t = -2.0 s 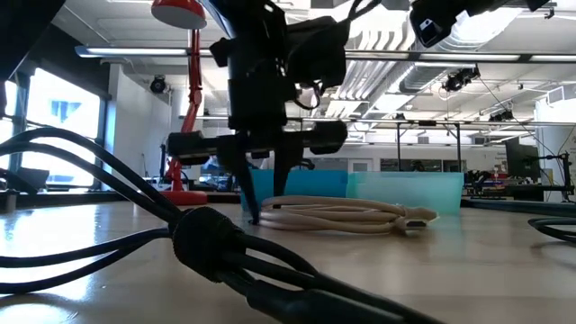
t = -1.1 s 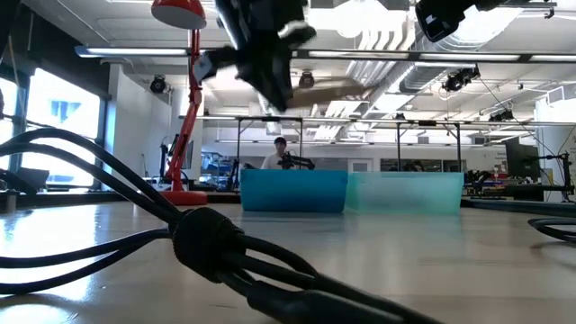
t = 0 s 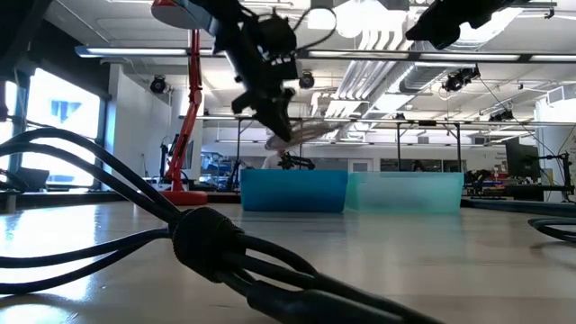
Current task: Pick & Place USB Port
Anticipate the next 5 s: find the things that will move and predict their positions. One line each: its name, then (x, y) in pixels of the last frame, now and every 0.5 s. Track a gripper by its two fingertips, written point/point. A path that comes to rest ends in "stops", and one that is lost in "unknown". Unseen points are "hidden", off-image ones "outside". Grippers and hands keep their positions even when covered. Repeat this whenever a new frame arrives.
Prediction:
coiled white cable: (304, 134) (301, 163) (292, 168) stops
coiled black cable: (563, 230) (563, 230) (563, 230) (563, 230) (563, 230) (563, 230) (563, 230) (563, 230) (572, 231) (543, 244) (479, 145)
robot's left gripper: (289, 139)/(288, 139) (285, 170)/(284, 171) (275, 177)/(273, 178) (282, 166)/(277, 169) (284, 154)/(276, 156) (243, 145)/(230, 145) (222, 84)/(209, 86) (204, 30)/(190, 33) (197, 8)/(181, 11) outside/(176, 2) outside/(187, 3)
robot's right gripper: (418, 27)/(408, 38) (419, 63)/(410, 69) (417, 61)/(408, 67) (425, 61)/(415, 68) (438, 52)/(423, 63) (461, 17)/(438, 33) (534, 43)/(485, 62) outside/(521, 157) outside/(570, 224) outside/(550, 264) (462, 178)/(459, 177)

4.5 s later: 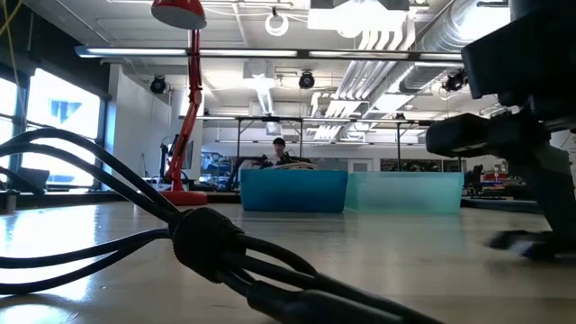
coiled black cable: (543, 244) (479, 145) (415, 47) (395, 83) hidden hidden hidden hidden hidden hidden hidden
robot's left gripper: outside/(176, 2) outside/(187, 3) (194, 0)/(175, 7) (191, 2)/(172, 8) (192, 1)/(172, 8) (194, 0)/(174, 6) outside/(167, 1) (168, 9)/(149, 14) (168, 17)/(148, 22) (174, 13)/(153, 17) (218, 15)/(201, 22)
robot's right gripper: outside/(550, 264) (462, 178)/(459, 177) (404, 45)/(404, 45) (392, 76)/(393, 77) (394, 160)/(394, 161) (393, 174)/(397, 176) (455, 109)/(454, 120) outside outside outside outside

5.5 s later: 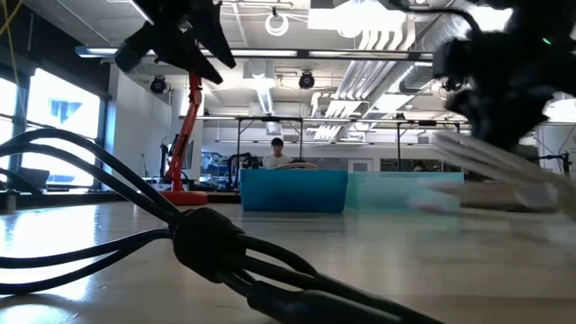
coiled white cable: (507, 176) (425, 74) (369, 31) (366, 27) (363, 23) stops
robot's left gripper: (235, 65)/(223, 79) (267, 36)/(252, 55) outside/(280, 14) outside outside/(285, 5) outside outside/(293, 25) outside/(278, 16) outside/(284, 4) outside outside/(324, 27)
robot's right gripper: (479, 176)/(478, 176) (393, 88)/(393, 88) (353, 43)/(352, 43) (352, 42)/(352, 42) (348, 38)/(348, 38) (345, 32)/(344, 32) (341, 25)/(341, 26) stops

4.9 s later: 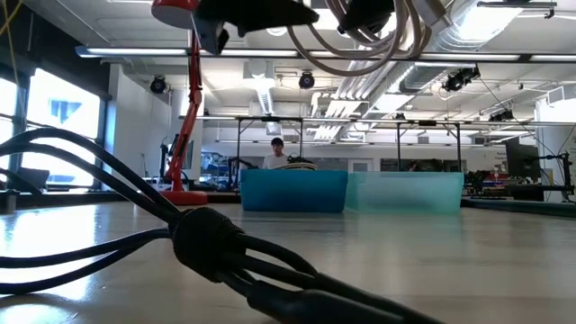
coiled white cable: (364, 24) (354, 25) (320, 45) (293, 63) (283, 90) (274, 142) (282, 151) (291, 154) (293, 159) stops
robot's left gripper: outside/(321, 17) (322, 19)/(322, 20) (305, 31)/(305, 31) (286, 31)/(286, 32) (275, 71)/(275, 71) (272, 142)/(272, 142) (283, 153)/(283, 153) (302, 128)/(294, 133) (279, 101)/(265, 106) (253, 38)/(225, 22) outside
robot's right gripper: (343, 28)/(343, 28) (347, 20)/(344, 25) (351, 20)/(347, 28) (391, 31)/(390, 36) (401, 70)/(399, 71) (395, 65)/(394, 67) (395, 65)/(394, 68) (403, 70)/(401, 73) (411, 76)/(409, 79) (413, 75)/(411, 80) (421, 70)/(418, 78)

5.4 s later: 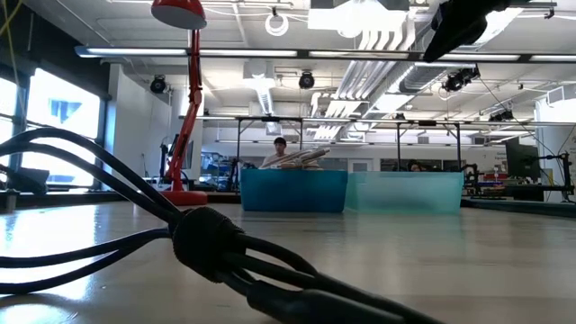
black cable bundle with strap: (189, 236) (189, 236) (189, 236) (189, 236) (189, 236) (189, 236) (189, 236) (186, 239) (174, 252) (299, 127) hidden
robot's left gripper: outside (183, 20)/outside (131, 33)/outside (174, 71)/(112, 19) (146, 137)/(66, 97) (161, 139)/(89, 103) (154, 183)/(72, 156) (164, 203)/(81, 180) (123, 232)/(103, 228) (260, 139)/(259, 139) outside
robot's right gripper: (437, 48)/(428, 61) outside/(438, 22) outside outside outside outside outside outside outside outside outside

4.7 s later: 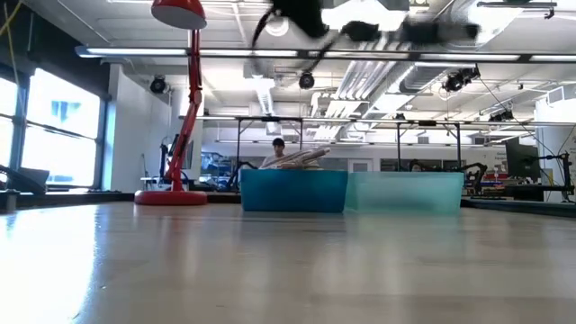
black cable bundle with strap: (360, 36) hidden hidden hidden hidden hidden hidden hidden hidden hidden (364, 2)
robot's left gripper: (315, 41)/(315, 41) outside outside outside outside outside outside outside outside outside outside

